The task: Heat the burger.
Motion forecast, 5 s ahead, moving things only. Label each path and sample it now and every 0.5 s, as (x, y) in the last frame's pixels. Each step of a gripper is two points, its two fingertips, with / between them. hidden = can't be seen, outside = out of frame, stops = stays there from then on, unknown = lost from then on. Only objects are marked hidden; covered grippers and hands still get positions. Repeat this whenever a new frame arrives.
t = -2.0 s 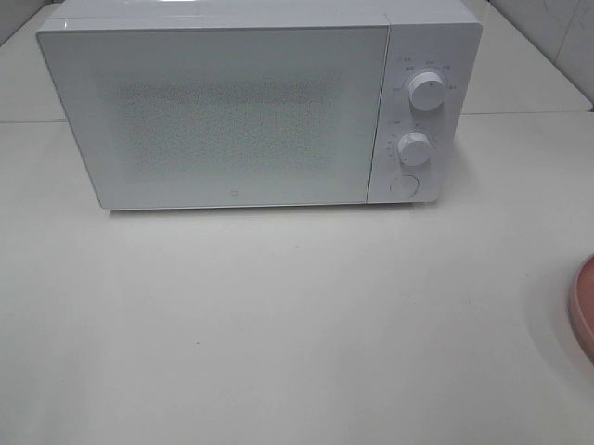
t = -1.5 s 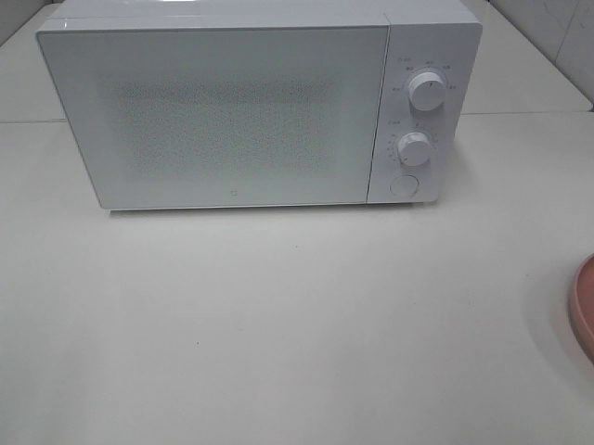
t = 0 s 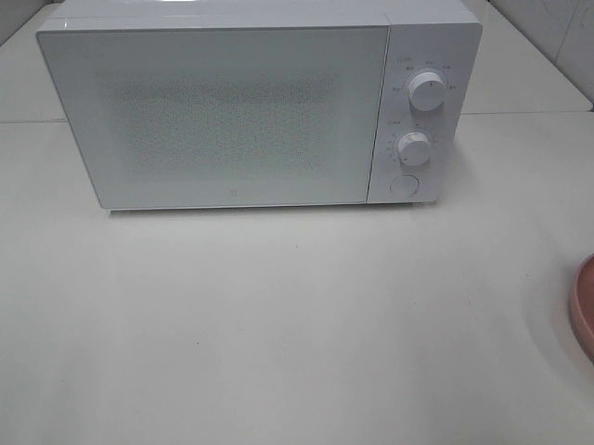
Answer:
black robot gripper: outside outside (520, 92)/(525, 80) (479, 130)/(485, 117) (436, 167)/(442, 151) (443, 176)/(448, 163) (453, 182)/(455, 172) (451, 194)/(452, 185) (439, 204)/(440, 196) (427, 200)/(428, 193) (414, 196)/(415, 188)

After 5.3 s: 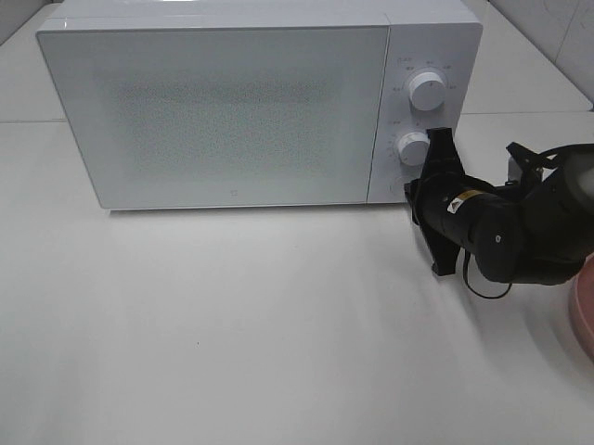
white microwave door: (226, 119) (226, 119) (226, 119) (226, 119) (205, 155) (168, 188) (140, 204) stops
black robot gripper: (407, 193)/(407, 185) (402, 193)/(403, 186) (398, 187)/(399, 181) (396, 188)/(397, 182) (395, 188)/(396, 182) (395, 188)/(396, 181) (395, 187)/(396, 181) (394, 194)/(396, 187) (403, 201)/(407, 194) (430, 208)/(438, 199) (482, 263)/(492, 255)

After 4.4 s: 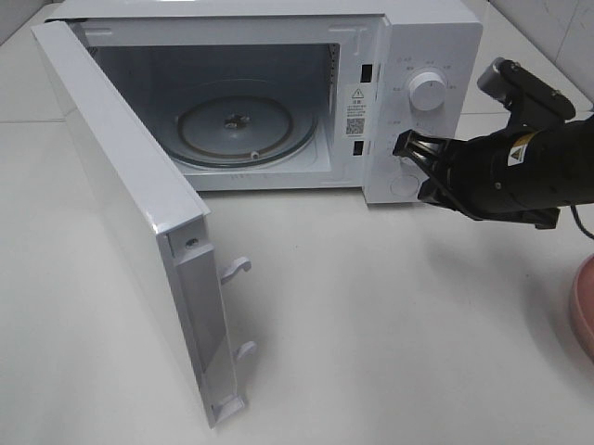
pink plate: (592, 308) (592, 308) (592, 308) (592, 308) (592, 308) (592, 308) (592, 308) (592, 308) (592, 306) (592, 287) (592, 263)
black robot gripper: (420, 197)/(427, 188) (471, 252)/(481, 244) (530, 301)/(567, 278) (547, 318)/(589, 290) (551, 329)/(592, 300) (542, 348)/(590, 318) (536, 354)/(584, 325) (569, 344)/(587, 330) (580, 341)/(591, 331) (581, 323)/(592, 312) (582, 299)/(592, 289)

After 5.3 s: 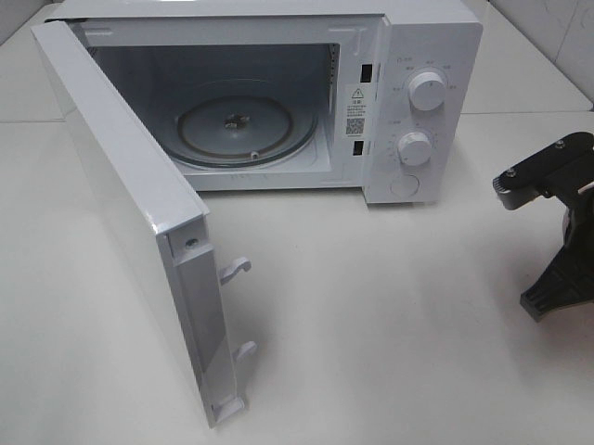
pink plate: (592, 248) (592, 244) (592, 239) (592, 239) (579, 249) (543, 233) (490, 219) (438, 204) (403, 208) (381, 186) (365, 185)
burger: hidden hidden hidden (592, 198) (580, 206) (540, 191) (476, 180) (413, 169) (371, 172) (352, 155) (337, 153)
black robot gripper: (582, 286)/(592, 275) (574, 286)/(585, 276) (567, 287)/(577, 276) (560, 291)/(570, 279) (553, 299)/(563, 288) (531, 282)/(540, 270) (504, 267)/(509, 254) (476, 253)/(479, 239) (452, 250)/(455, 236) (443, 221)/(445, 207) (433, 214)/(436, 201)

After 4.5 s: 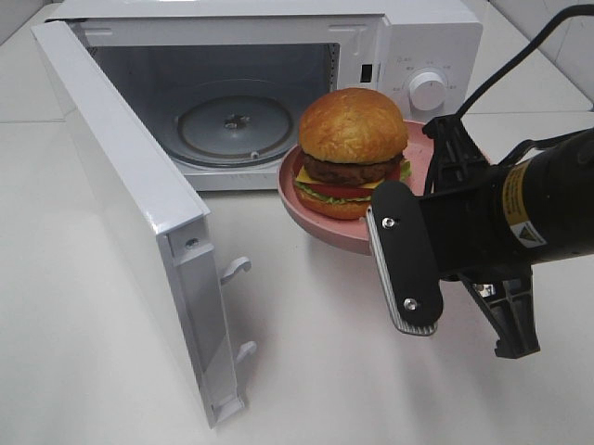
pink plate: (381, 186) (365, 185) (349, 183) (337, 171) (330, 182) (308, 180) (275, 168) (247, 157) (242, 153) (238, 144) (233, 135)
burger: (352, 155) (337, 153) (322, 152) (312, 138) (304, 153) (284, 152) (255, 142) (227, 133) (218, 130) (215, 121) (212, 112)
black robot gripper: (443, 221)/(445, 207) (433, 214)/(436, 201) (424, 208)/(427, 194) (415, 192)/(418, 179) (400, 206)/(403, 193) (373, 203)/(376, 190) (337, 189)/(340, 176) (302, 177)/(305, 165) (284, 171)/(287, 159) (278, 161)/(281, 150) (273, 152)/(275, 141)

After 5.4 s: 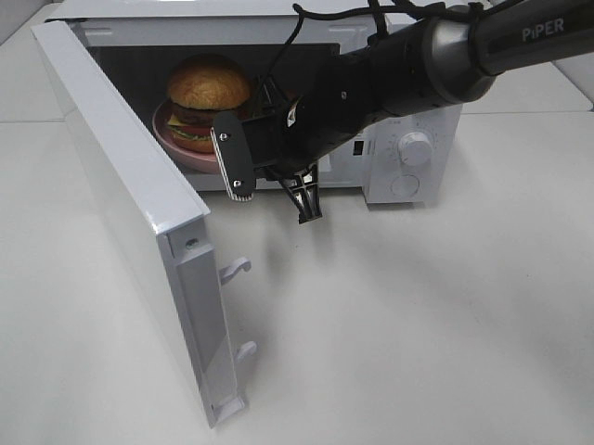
black robot gripper: (268, 145)/(270, 133) (270, 145)/(272, 133) (279, 164)/(280, 128) (291, 187)/(291, 123) (302, 210)/(301, 118) (333, 228)/(338, 127) (387, 232)/(410, 148) (527, 223)/(556, 155) outside outside outside

